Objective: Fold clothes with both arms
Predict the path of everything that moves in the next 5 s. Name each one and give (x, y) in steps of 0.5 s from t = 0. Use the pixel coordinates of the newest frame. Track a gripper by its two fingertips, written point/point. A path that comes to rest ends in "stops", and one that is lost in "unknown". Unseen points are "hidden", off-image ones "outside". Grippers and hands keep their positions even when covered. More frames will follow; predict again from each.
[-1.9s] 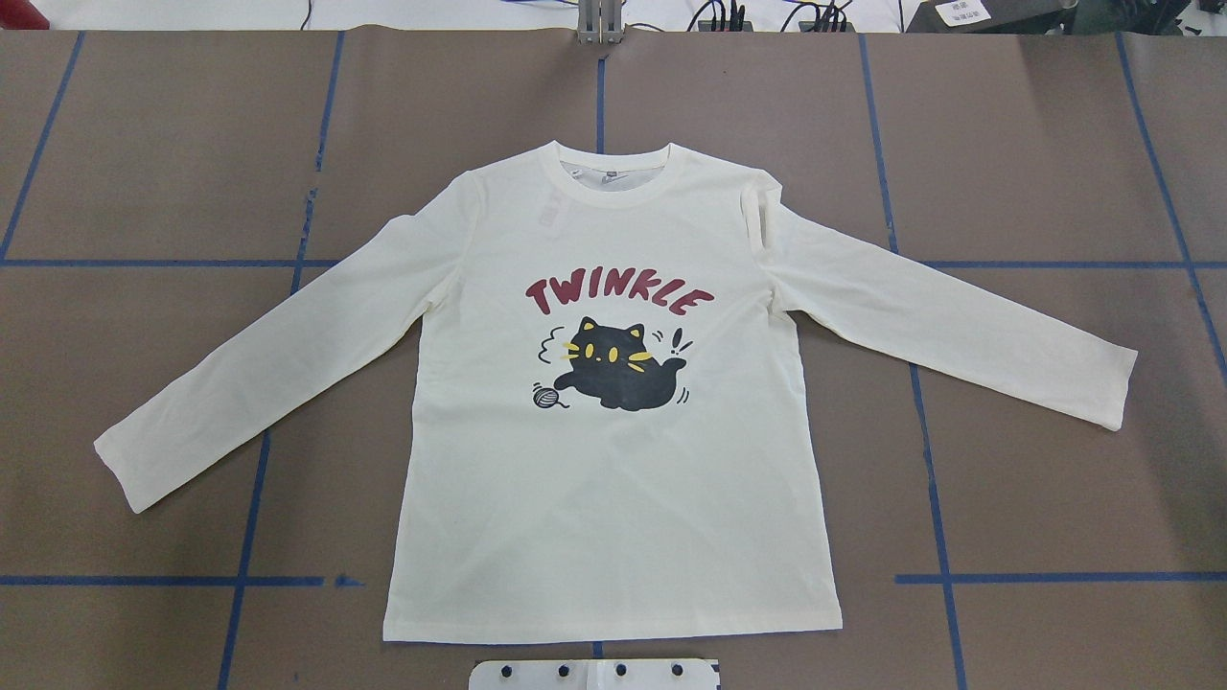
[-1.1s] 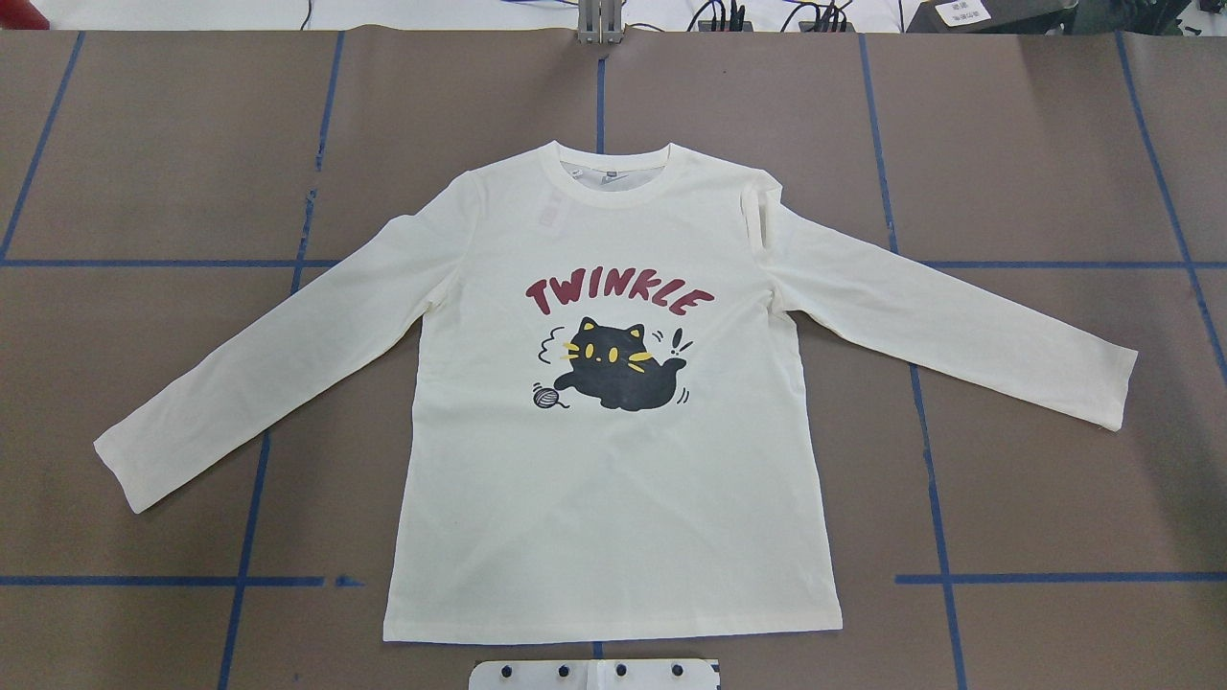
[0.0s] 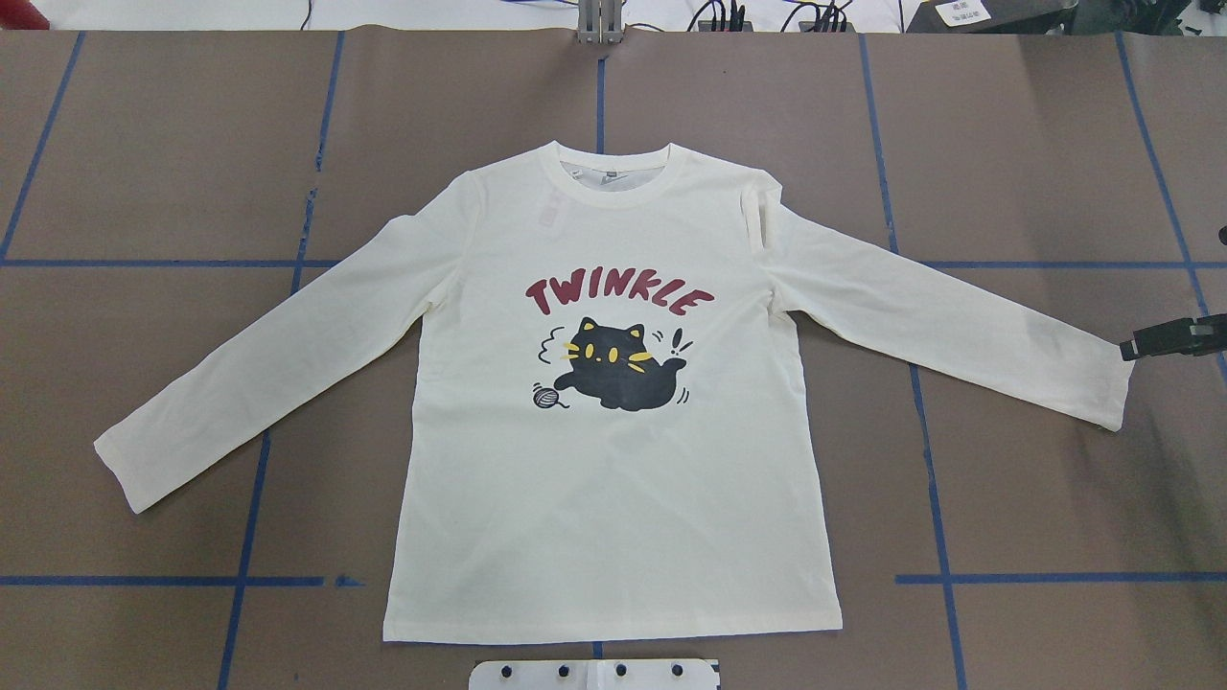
white long-sleeve cat shirt: (604, 393) (604, 393) (604, 393) (604, 393) (604, 393) (604, 393) (604, 393) (599, 391) (589, 393) (580, 396) (570, 399)
robot's right gripper: (1136, 349)/(1203, 344) (1098, 359)/(1161, 356) (1089, 370)/(1152, 367) (1092, 385)/(1155, 381) (1091, 390)/(1149, 387) (1097, 391)/(1132, 389) (1105, 386)/(1106, 386) (1059, 353)/(1060, 353) (899, 238)/(900, 238) (694, 115)/(695, 115) (506, 190)/(508, 190)

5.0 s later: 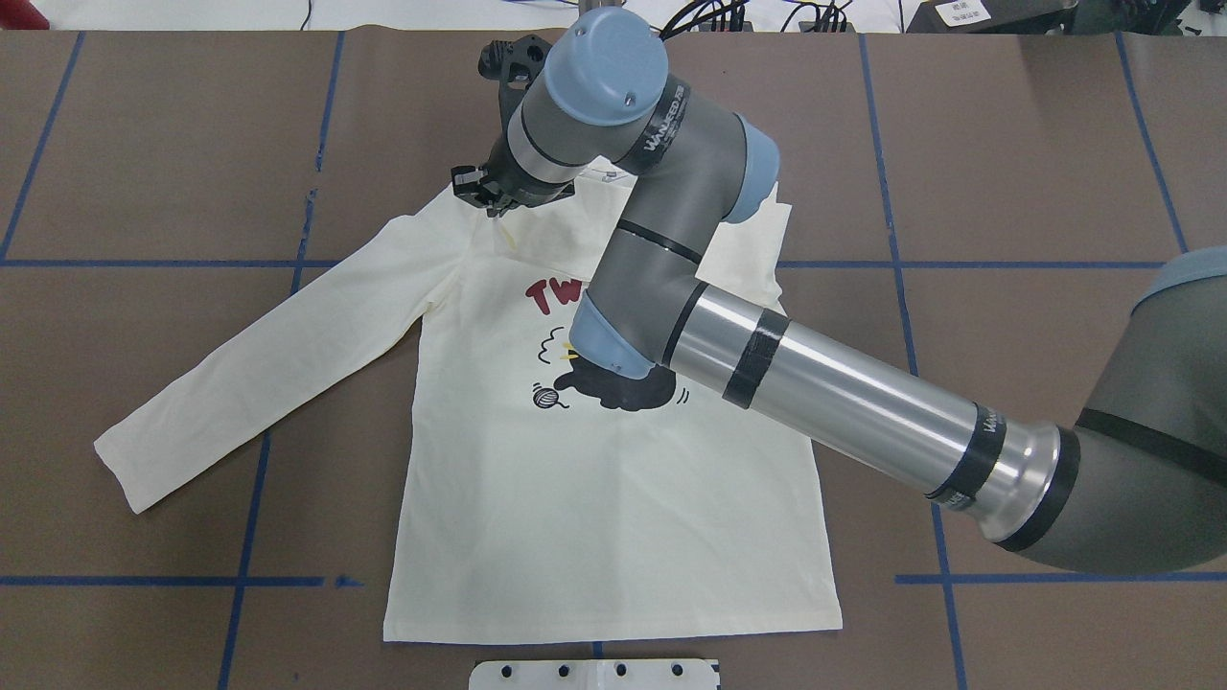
robot's left gripper: outside outside outside outside outside outside/(12, 319) (44, 435)/(114, 407) (59, 470)/(132, 443) (70, 481)/(142, 456) (77, 479)/(139, 458) (93, 475)/(132, 460)
robot's right gripper: (502, 195)/(503, 195) (457, 221)/(458, 221) (409, 236)/(425, 234) (384, 248)/(447, 246) (442, 229)/(521, 231) (648, 212)/(727, 212) (813, 220)/(892, 207) (857, 244)/(934, 228) stops

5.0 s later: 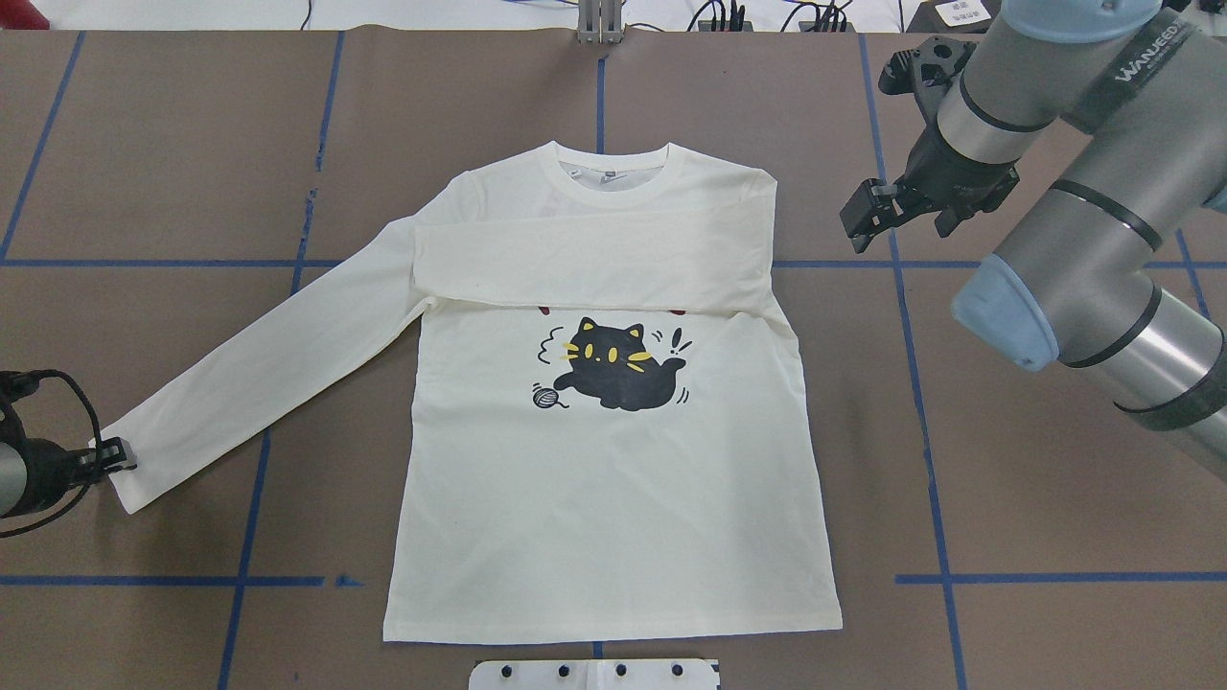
white long-sleeve cat shirt: (566, 401) (562, 402) (564, 402) (573, 398) (587, 397) (597, 398) (604, 399) stops
robot's left gripper: (94, 474)/(132, 461) (117, 467)/(119, 467) (132, 461)/(134, 460) (206, 397)/(207, 396) (328, 282)/(330, 281) (482, 190)/(483, 189) (578, 151)/(579, 150) (653, 136)/(655, 136) (735, 197)/(736, 196) (739, 224)/(781, 198) (656, 240)/(721, 210)
robot's right gripper: (857, 246)/(934, 231) (858, 245)/(935, 230) (863, 245)/(940, 231) (920, 274)/(999, 262) (980, 304)/(1063, 294) (1021, 320)/(1104, 311) (1024, 319)/(1107, 310) (1021, 317)/(1104, 308) (1018, 316)/(1101, 308) (1011, 311)/(1093, 303) (976, 298)/(1058, 293)

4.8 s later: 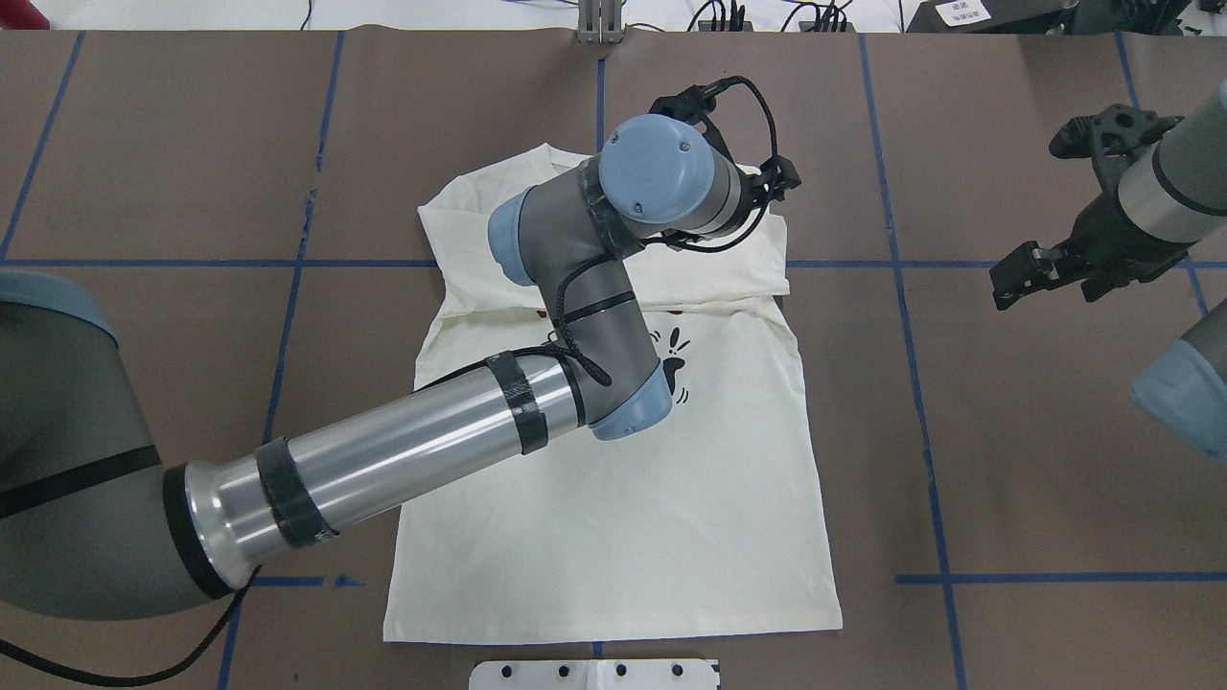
robot's left gripper: (704, 231)/(769, 197) (586, 250)/(653, 228) (414, 273)/(489, 269) (339, 286)/(416, 286) (336, 284)/(414, 285) (337, 283)/(415, 284) (337, 283)/(415, 284) (318, 302)/(396, 299) (323, 420)/(397, 396) (357, 563)/(429, 531) (362, 632)/(430, 600)
robot's right gripper: (1003, 305)/(1085, 297) (920, 307)/(1002, 307) (833, 389)/(909, 397) (790, 487)/(864, 498) (792, 559)/(867, 569) (788, 591)/(860, 601) (810, 595)/(829, 598) (814, 594)/(816, 594) (809, 578)/(810, 578) (802, 557)/(803, 557) (798, 550)/(800, 550)

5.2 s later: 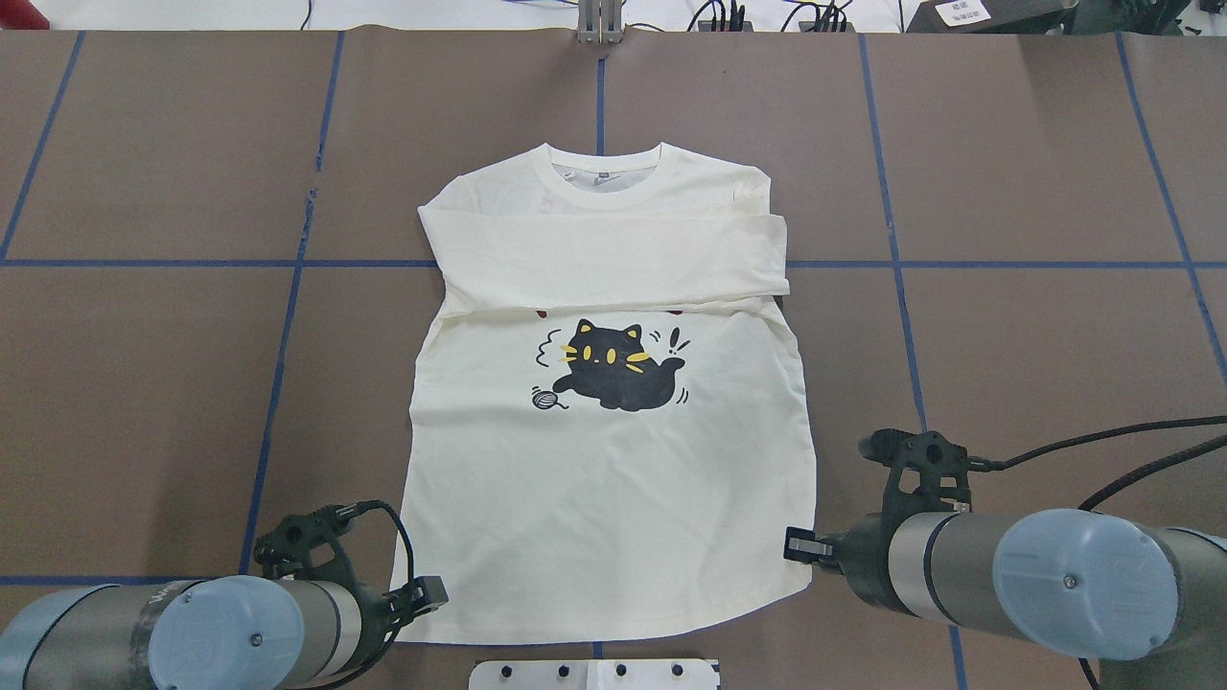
white long-sleeve cat shirt: (606, 401) (606, 401) (606, 401) (606, 401) (606, 403) (604, 417) (604, 473) (603, 470) (601, 444) (597, 408) (591, 379)
robot's left gripper: (364, 639)/(427, 608) (365, 643)/(422, 615) (370, 641)/(418, 617) (392, 630)/(397, 627) (397, 625)/(399, 624) (382, 651)/(384, 651) outside (353, 683)/(355, 682) (347, 525)/(349, 525) (358, 451)/(360, 451) (336, 365)/(337, 365)
robot's right gripper: (798, 549)/(800, 549) (799, 545)/(801, 546) (800, 543)/(802, 543) (803, 540)/(804, 541) (807, 538)/(809, 539) (818, 565)/(819, 565) (869, 651)/(871, 651) (864, 627)/(865, 627) (824, 486)/(825, 486) (813, 390)/(815, 391) (800, 336)/(801, 336)

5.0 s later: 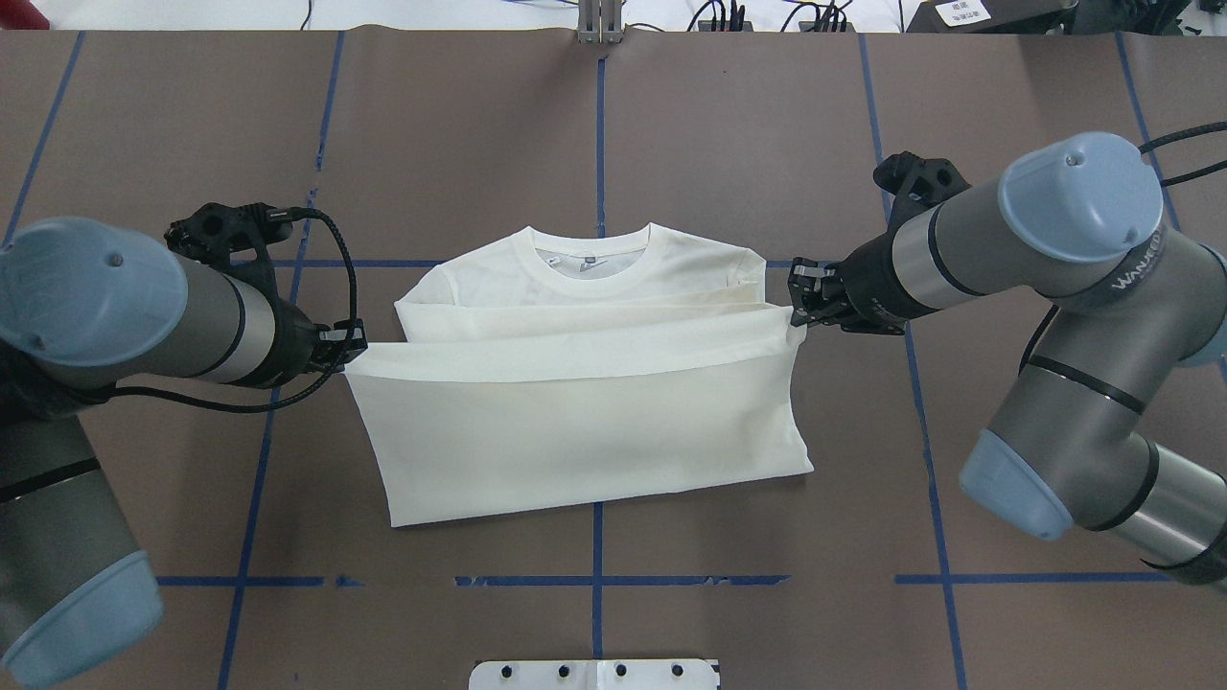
robot's left gripper: (336, 361)/(338, 361) (355, 293)/(356, 293) (363, 270)/(364, 270) (383, 263)/(384, 262) (388, 261)/(390, 260) (375, 262)/(401, 256) (339, 253)/(410, 236) (329, 254)/(405, 235) (329, 255)/(405, 236) (325, 256)/(402, 238) (320, 260)/(396, 241)
robot's right gripper: (799, 332)/(800, 332) (790, 271)/(791, 272) (770, 249)/(771, 250) (764, 243)/(765, 243) (757, 238)/(758, 239) (750, 235)/(768, 244) (731, 253)/(790, 280) (755, 380)/(821, 401) (767, 432)/(835, 449) (767, 432)/(834, 447) (771, 435)/(820, 446)

